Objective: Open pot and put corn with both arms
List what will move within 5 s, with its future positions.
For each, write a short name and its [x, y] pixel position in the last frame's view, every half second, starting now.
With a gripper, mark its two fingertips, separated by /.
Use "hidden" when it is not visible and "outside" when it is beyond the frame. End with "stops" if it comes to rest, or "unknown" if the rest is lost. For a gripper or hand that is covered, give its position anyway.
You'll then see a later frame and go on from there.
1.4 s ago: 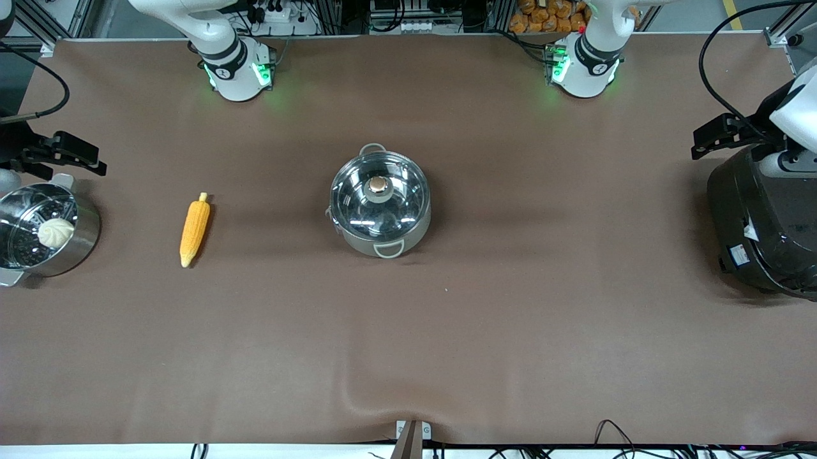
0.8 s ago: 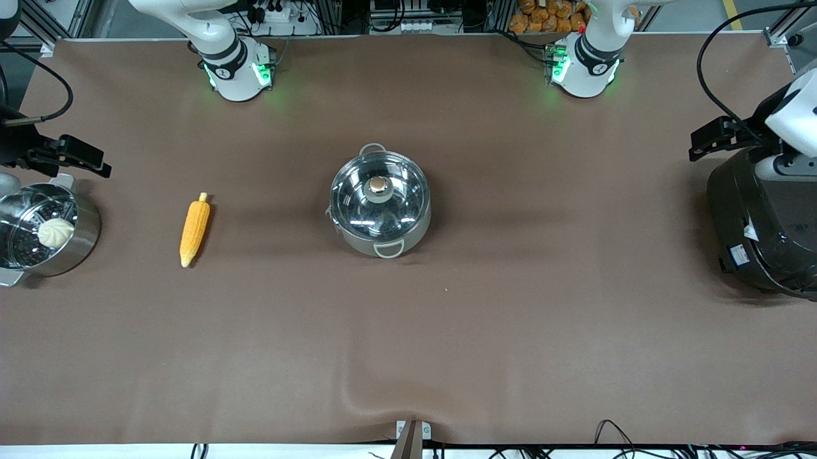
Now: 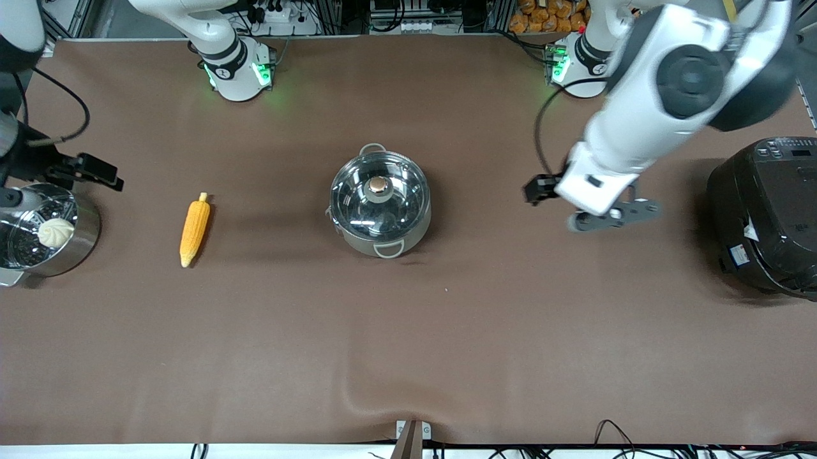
yellow corn cob: [194, 229] [194, 229] [194, 229] [194, 229] [194, 229] [196, 229] [198, 229] [200, 228] [168, 227] [182, 217] [250, 200]
glass pot lid with knob: [379, 194] [379, 194] [379, 194] [379, 194] [379, 194] [385, 191] [393, 187] [400, 184] [511, 193] [596, 235] [594, 232]
robot's left gripper: [531, 201]/[577, 192] [427, 191]/[469, 177] [384, 199]/[419, 185] [370, 201]/[402, 188] [367, 196]/[395, 185] [368, 194]/[392, 185] [370, 194]/[387, 187] [381, 181]/[400, 173] [505, 191]/[528, 183] [600, 240]/[621, 233] [592, 236]/[609, 229]
robot's right gripper: [75, 187]/[121, 188] [119, 220]/[158, 222] [133, 234]/[169, 233] [155, 235]/[189, 234] [168, 237]/[200, 238] [176, 237]/[207, 238] [193, 234]/[215, 234] [199, 232]/[211, 233] [170, 231]/[182, 231] [182, 222]/[195, 222] [243, 198]/[257, 200]

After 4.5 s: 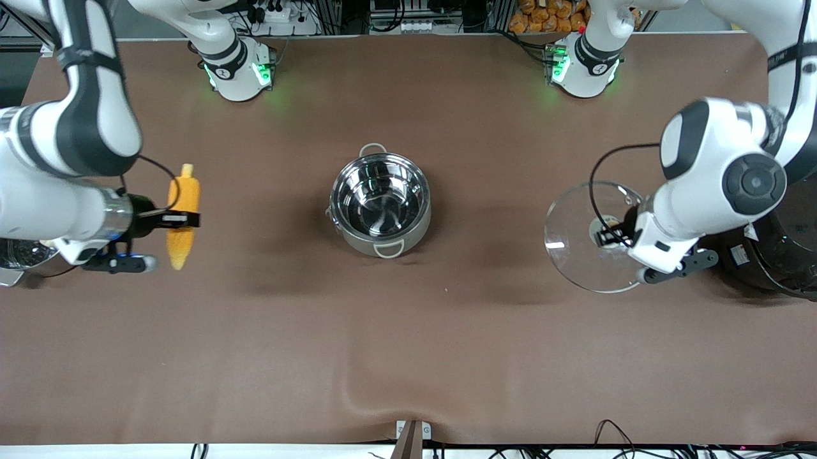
yellow corn cob: [183, 217] [254, 199] [326, 181] [361, 187] [376, 197] stops
glass pot lid with knob: [601, 237] [593, 232] [586, 227] stops
robot's left gripper: [601, 242]/[622, 235] [591, 235]/[608, 229] [585, 226]/[600, 220] [599, 244]/[630, 232] [668, 239]/[708, 230] [680, 210]/[723, 203] [685, 196]/[732, 189] [690, 178]/[742, 172] [694, 163]/[747, 157] [696, 169]/[750, 164] [699, 172]/[753, 167]
robot's right gripper: [186, 221]/[199, 221] [247, 196]/[262, 198] [323, 177]/[334, 179] [364, 184]/[372, 185] [375, 192]/[383, 193] [372, 193]/[394, 196] [366, 192]/[402, 196] [323, 199]/[362, 207] [182, 198]/[226, 202] [87, 199]/[134, 201] [43, 196]/[92, 194]

